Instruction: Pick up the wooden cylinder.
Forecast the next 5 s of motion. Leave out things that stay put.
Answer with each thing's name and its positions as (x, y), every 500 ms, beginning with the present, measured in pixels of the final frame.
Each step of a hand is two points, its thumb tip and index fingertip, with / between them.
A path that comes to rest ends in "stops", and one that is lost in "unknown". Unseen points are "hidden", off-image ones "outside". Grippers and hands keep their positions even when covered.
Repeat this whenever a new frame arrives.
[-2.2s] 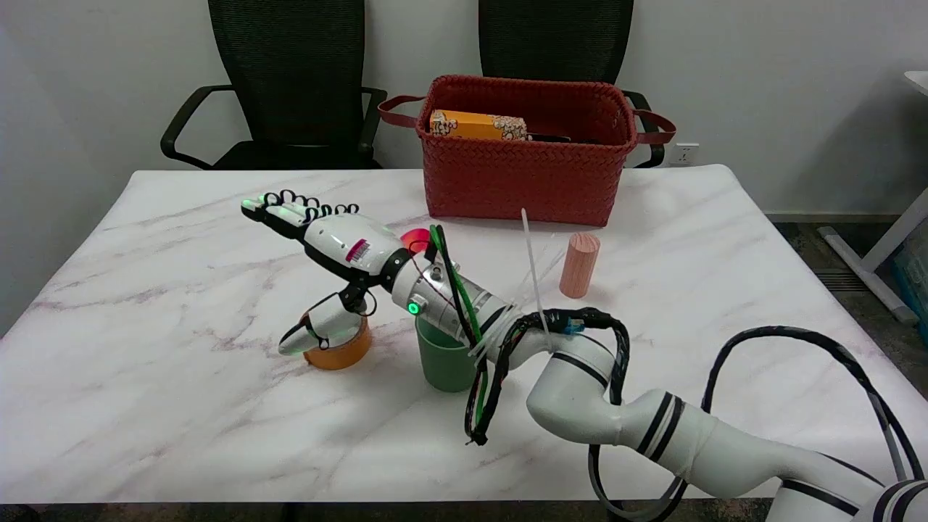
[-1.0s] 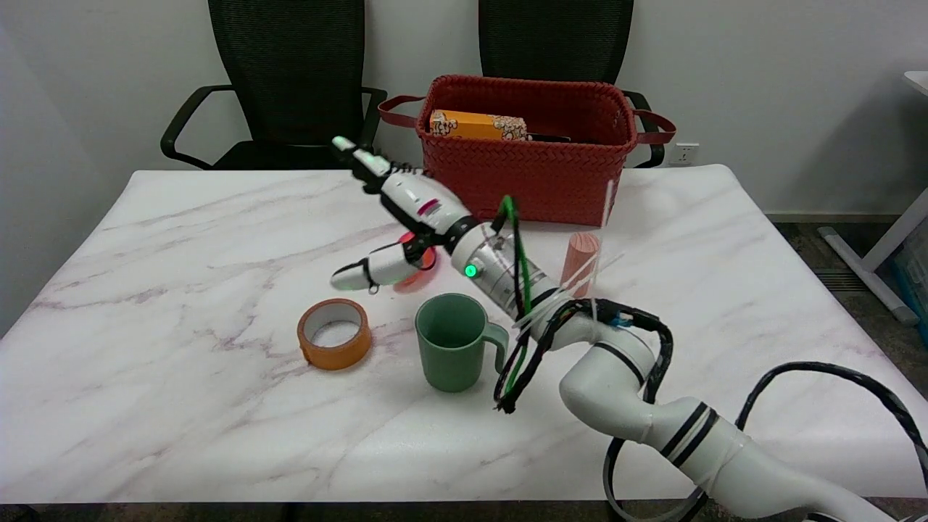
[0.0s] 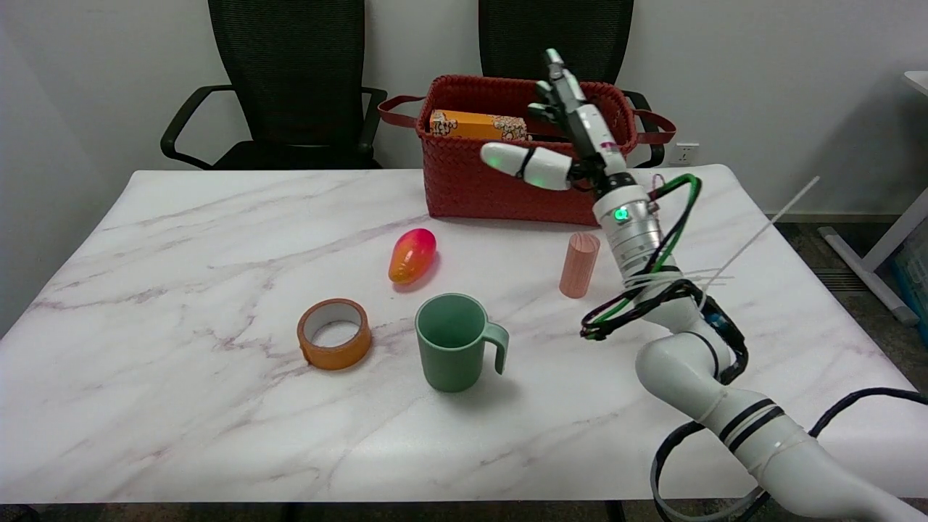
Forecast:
white robot hand: (483, 151)/(550, 51) (552, 135)/(629, 61) (606, 130)/(639, 84) (592, 146)/(628, 103) (567, 163)/(624, 115) (557, 179)/(613, 128) (556, 188)/(608, 139) (557, 197)/(608, 150) (558, 209)/(606, 164) (552, 212)/(596, 171) (547, 213)/(590, 175)

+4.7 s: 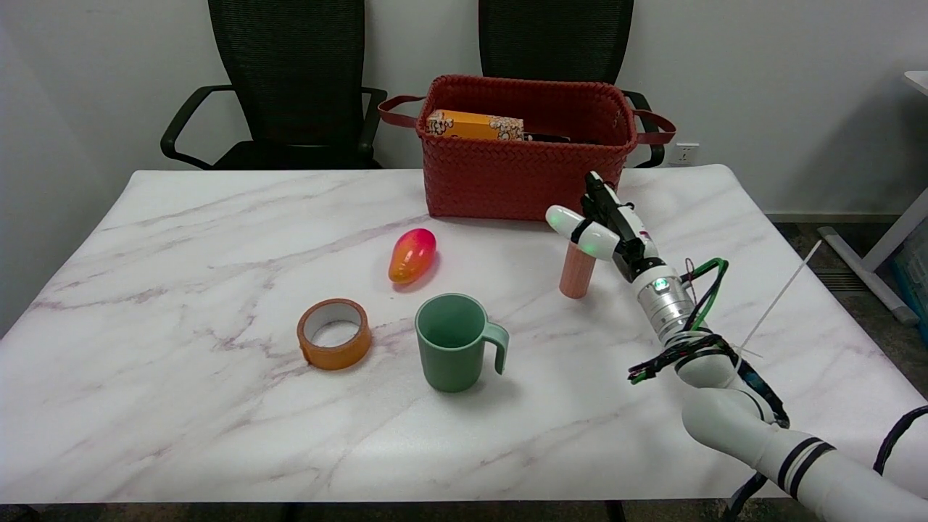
white robot hand: (548, 212)/(592, 173) (547, 215)/(589, 177) (548, 218)/(589, 183) (547, 218)/(586, 186) (547, 219)/(581, 190) (541, 227)/(579, 195) (536, 235)/(577, 199) (533, 245)/(576, 202) (531, 255)/(576, 205) (532, 259)/(574, 215) (537, 253)/(569, 234)

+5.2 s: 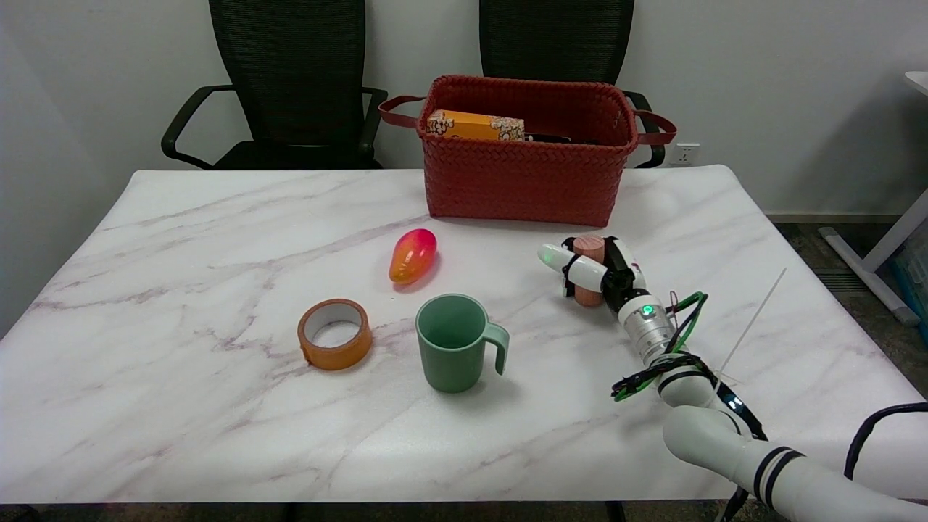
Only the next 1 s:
wooden cylinder: (589, 271) (593, 256) (602, 219)
white robot hand: (539, 251)/(567, 242) (544, 235)/(571, 227) (551, 196)/(580, 188)

